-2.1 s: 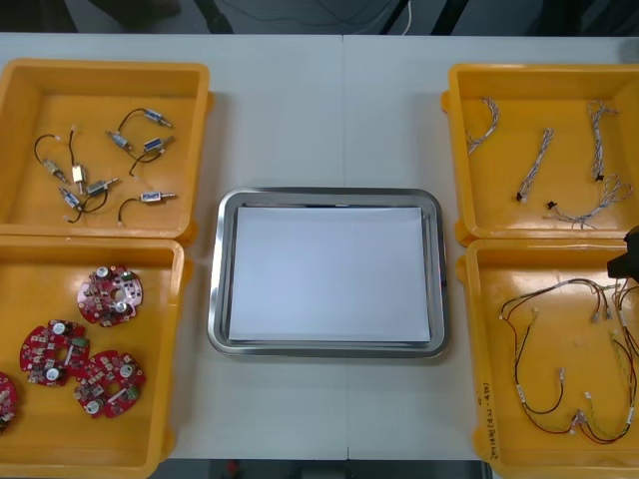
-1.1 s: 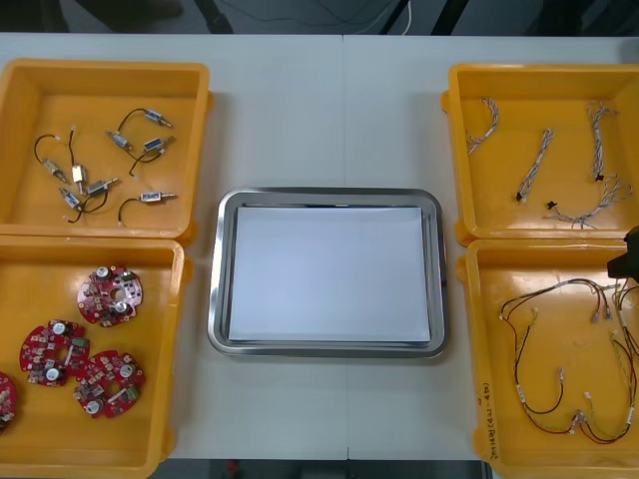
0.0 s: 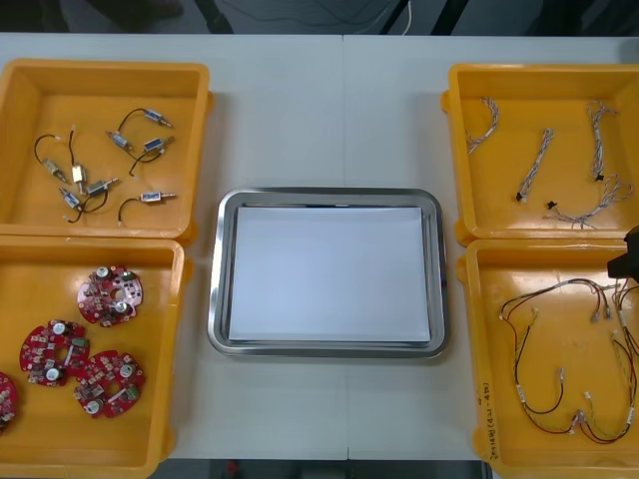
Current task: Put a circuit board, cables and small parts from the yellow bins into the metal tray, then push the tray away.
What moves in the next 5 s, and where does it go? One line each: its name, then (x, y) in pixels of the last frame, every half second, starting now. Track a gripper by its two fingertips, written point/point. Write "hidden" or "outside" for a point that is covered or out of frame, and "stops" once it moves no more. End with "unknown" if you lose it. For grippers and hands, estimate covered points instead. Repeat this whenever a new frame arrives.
left gripper: outside outside outside outside outside outside outside (11, 277)/(0, 289) (13, 293)/(0, 305) (35, 314)/(12, 326) (57, 334)/(27, 344)
right gripper: (608, 263)/(610, 275) (608, 263)/(610, 275) (608, 263)/(610, 275) (608, 263)/(610, 275) (608, 263)/(610, 275) (613, 266)/(615, 279) (621, 271)/(623, 285) (632, 294)/(634, 308) (628, 320)/(631, 334) (633, 341)/(636, 354) (630, 351)/(635, 365)

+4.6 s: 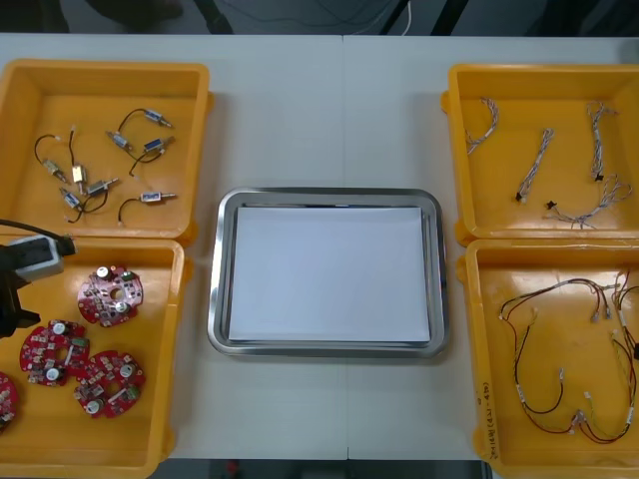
left gripper: (40, 318)/(15, 330) (63, 337)/(31, 347) (80, 341)/(40, 353) (81, 342)/(40, 356) (77, 346)/(39, 360) (78, 349)/(43, 361) (70, 350)/(50, 359) (62, 351)/(50, 357) (57, 332)/(41, 341) (51, 300)/(28, 313) (54, 305)/(26, 318)
right gripper: (634, 345)/(637, 358) (631, 356)/(636, 370) (624, 377)/(637, 391) (614, 392)/(637, 406) (608, 406)/(637, 416) (609, 414)/(637, 420) (614, 411)/(635, 416) (629, 411)/(636, 414) outside outside outside

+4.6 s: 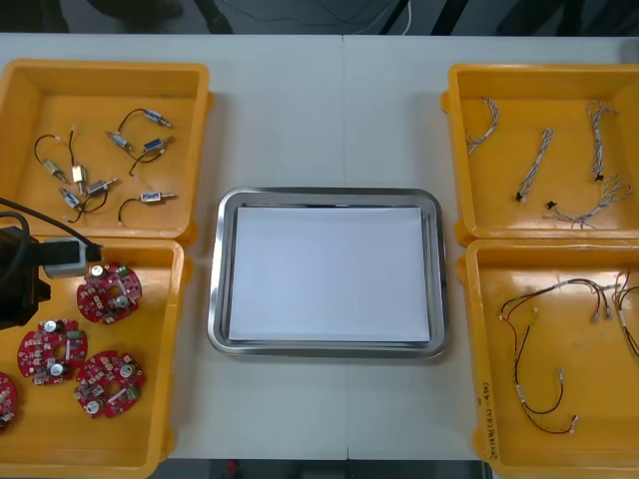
round red circuit board: (52, 352) (52, 352) (52, 352) (52, 352) (52, 352) (52, 354) (50, 361) (49, 361) (37, 348) (21, 333) (6, 317)
red, black and yellow cable: hidden hidden (547, 232) (511, 239) (489, 236) (479, 235) (476, 234) (478, 234) (480, 234) stops
left gripper: (50, 293)/(26, 307) (55, 308)/(26, 320) (61, 323)/(26, 333) (70, 337)/(32, 348) (73, 346)/(36, 358) (69, 357)/(41, 366) (60, 362)/(47, 368) (57, 361)/(47, 366) (46, 346)/(36, 352) (32, 329)/(22, 334) (18, 311)/(8, 317)
right gripper: outside outside (561, 225)/(569, 233) (527, 229)/(535, 237) (504, 226)/(512, 235) (492, 225)/(500, 234) (490, 225)/(498, 234) (491, 225)/(499, 234) (493, 225)/(501, 234) stops

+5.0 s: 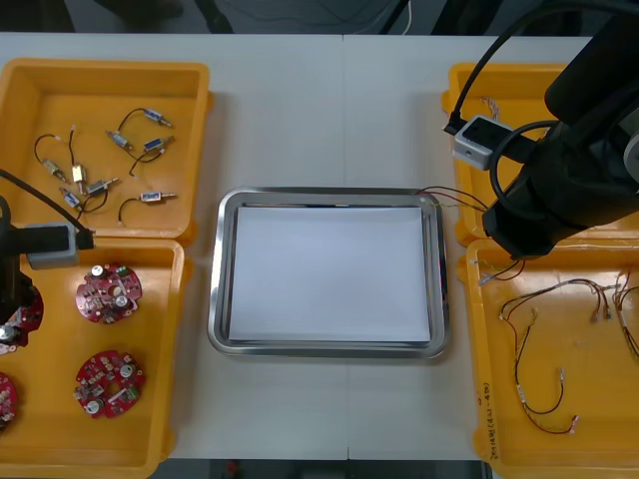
round red circuit board: (6, 317) (94, 292) (182, 267) (244, 277) (260, 288) (268, 304) stops
red, black and yellow cable: (483, 234) (483, 233) (483, 233) (483, 233) (483, 233) (483, 233) (483, 233) (471, 233) (456, 233) (432, 239) (383, 266)
left gripper: (18, 311)/(8, 317) (104, 285)/(94, 291) (190, 259)/(180, 264) (251, 271)/(241, 276) (268, 282)/(258, 287) (276, 298)/(266, 303) (277, 298)/(261, 305) (275, 284)/(253, 294) (271, 267)/(246, 280) (254, 246)/(227, 261) (189, 209)/(163, 216)
right gripper: (496, 225)/(504, 234) (496, 224)/(504, 233) (496, 224)/(504, 233) (496, 224)/(504, 233) (496, 224)/(504, 233) (496, 224)/(504, 233) (496, 224)/(504, 233) (485, 222)/(492, 231) (470, 219)/(477, 229) (447, 222)/(453, 232) (399, 245)/(399, 256)

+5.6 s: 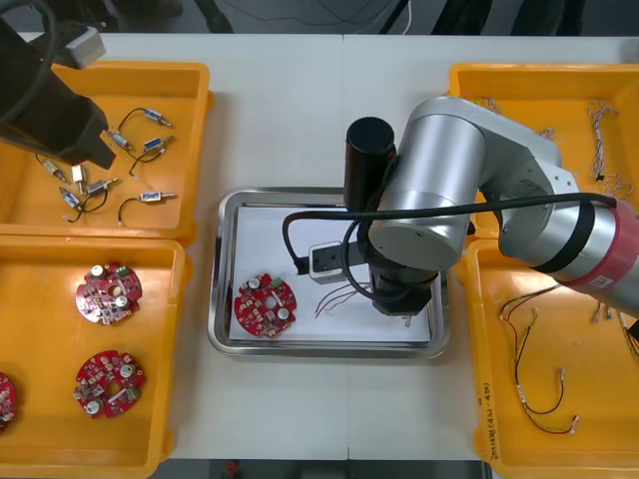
left gripper: (112, 162)/(86, 158) (56, 183)/(34, 175) (48, 176)/(26, 169) (53, 174)/(31, 169) (61, 177)/(40, 175) (65, 182)/(47, 184) (80, 188)/(60, 194) (91, 191)/(71, 201) (93, 190)/(75, 206) (84, 187)/(70, 205) (82, 188)/(69, 206)
right gripper: (381, 280)/(381, 291) (378, 281)/(378, 292) (375, 284)/(375, 296) (374, 280)/(374, 304) (389, 242)/(393, 273) (413, 184)/(425, 214) (474, 144)/(497, 161) (529, 124)/(562, 131) (557, 130)/(600, 135) (564, 131)/(608, 135) (557, 125)/(598, 132)

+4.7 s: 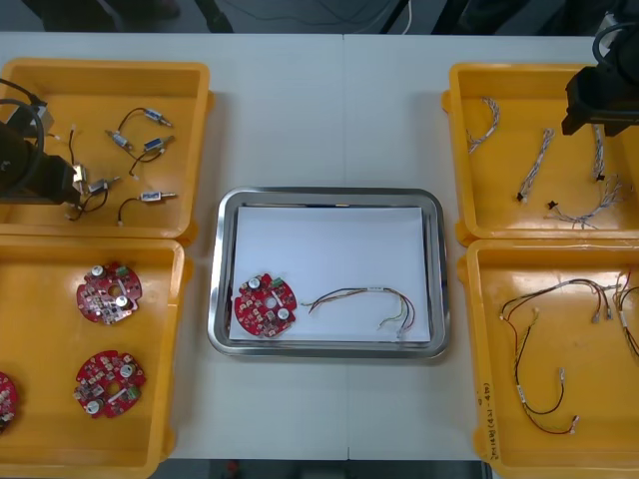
small solenoid with black wire: (78, 201) (78, 201) (78, 201) (76, 202) (67, 204) (58, 197) (54, 184) (50, 170) (116, 169) (194, 170) (236, 198)
twisted grey cable: (535, 166) (535, 166) (535, 166) (535, 166) (535, 166) (535, 166) (535, 166) (535, 166) (541, 161) (547, 155) (569, 136)
left gripper: (78, 186)/(66, 205) (86, 190)/(71, 207) (88, 193)/(70, 211) (84, 197)/(69, 211) (74, 198)/(61, 206) (64, 188)/(51, 196) (60, 175)/(47, 182) (55, 161)/(42, 168) (122, 160)/(109, 167) (199, 161)/(186, 167) (241, 190)/(228, 196)
right gripper: (565, 131)/(609, 135) (550, 120)/(589, 129) (547, 129)/(582, 142) (538, 138)/(571, 153) (530, 142)/(562, 157) (529, 143)/(559, 159) (528, 149)/(555, 163) (527, 155)/(552, 167) (538, 148)/(555, 156) (550, 139)/(560, 143) (569, 114)/(579, 118)

